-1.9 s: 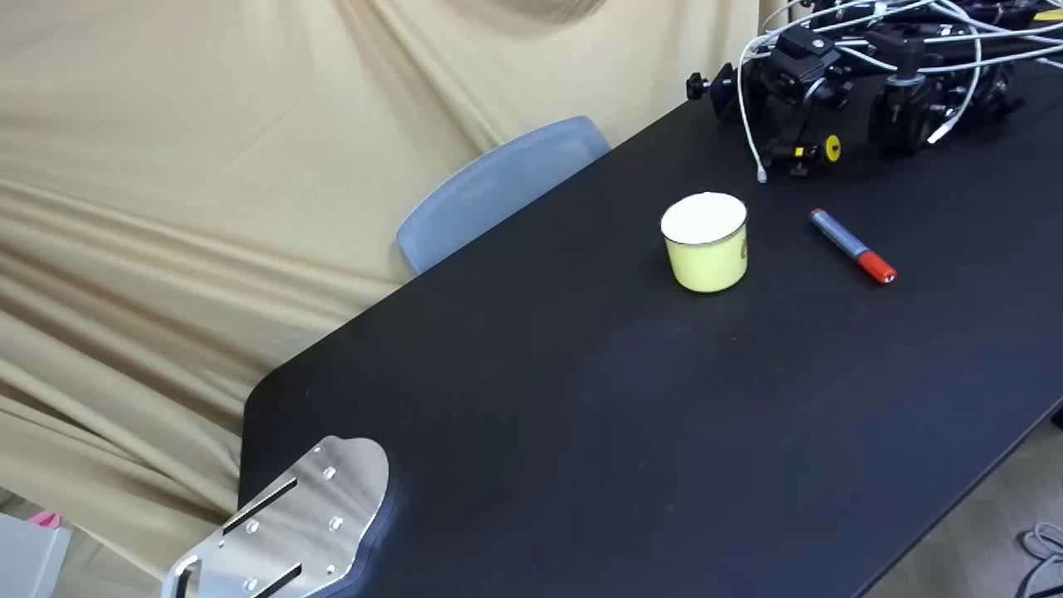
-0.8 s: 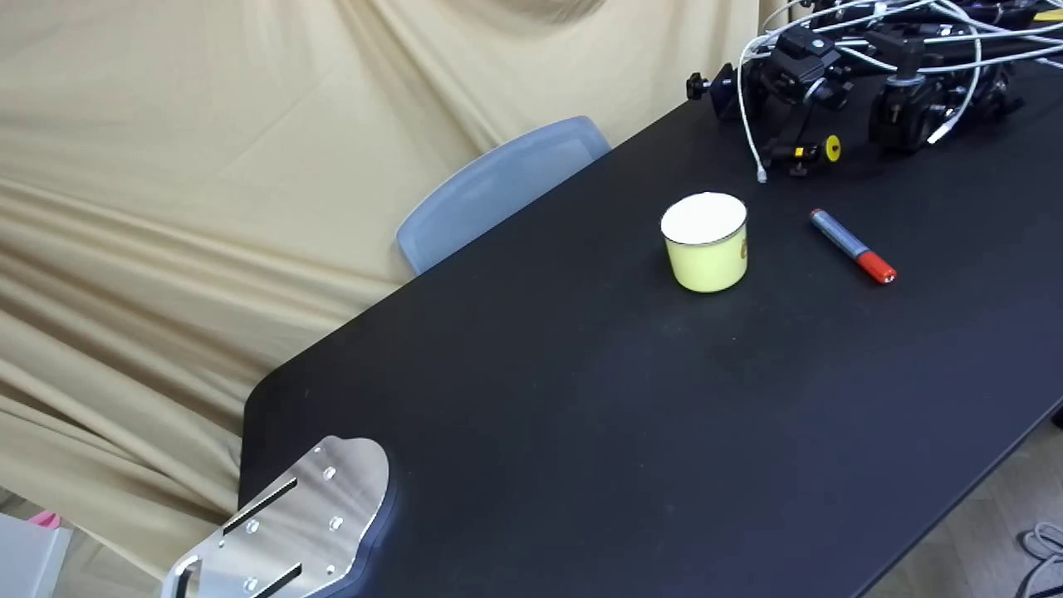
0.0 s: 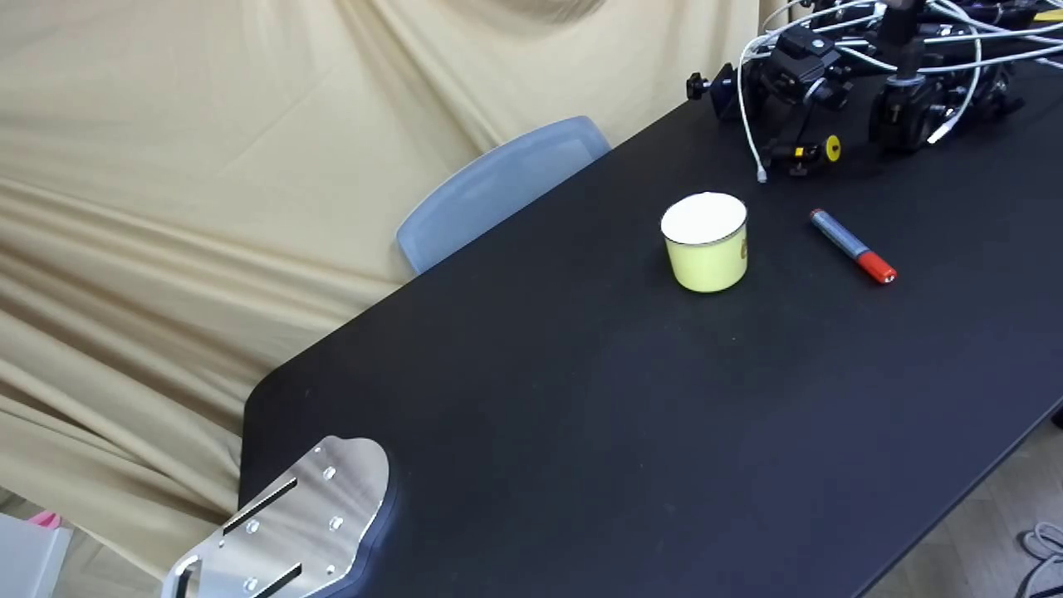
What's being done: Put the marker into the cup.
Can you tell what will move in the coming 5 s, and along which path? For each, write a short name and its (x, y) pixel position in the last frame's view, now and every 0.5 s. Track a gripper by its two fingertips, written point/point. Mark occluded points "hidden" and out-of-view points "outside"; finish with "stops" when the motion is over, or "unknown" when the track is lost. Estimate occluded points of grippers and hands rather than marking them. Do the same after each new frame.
grey marker with red cap: (852, 246) (852, 246) (852, 246) (852, 246) (852, 246) (852, 246) (852, 246) (850, 247) (848, 247) (843, 242) (850, 211)
gripper: outside/(902, 32) (961, 58)/(859, 103) (954, 102)/(858, 146) (962, 120)/(867, 163) (951, 158)/(865, 198) (899, 187)/(823, 221) (877, 206)/(803, 237) (878, 219)/(806, 248) (862, 239)/(827, 253) (849, 238)/(832, 245) (854, 205)/(838, 214)

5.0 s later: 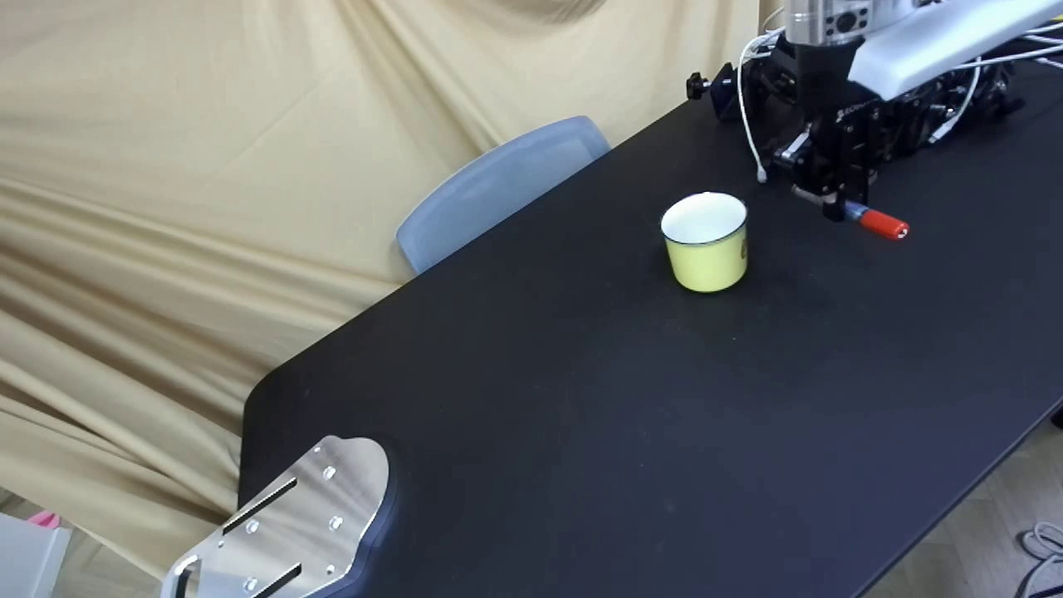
grey marker with red cap: (850, 211) (875, 128) (833, 127) (795, 139) (781, 163) (782, 168) (780, 171) (767, 167) (749, 182) (729, 209) (719, 226)
gripper: (854, 205)/(838, 214) (877, 126)/(861, 139) (841, 105)/(830, 117) (792, 149)/(783, 160) (777, 163)/(768, 174) (777, 165)/(769, 175) (780, 176)/(771, 187) (768, 168)/(759, 178) (752, 187)/(744, 196) (737, 189)/(717, 210) (711, 163)/(677, 204)

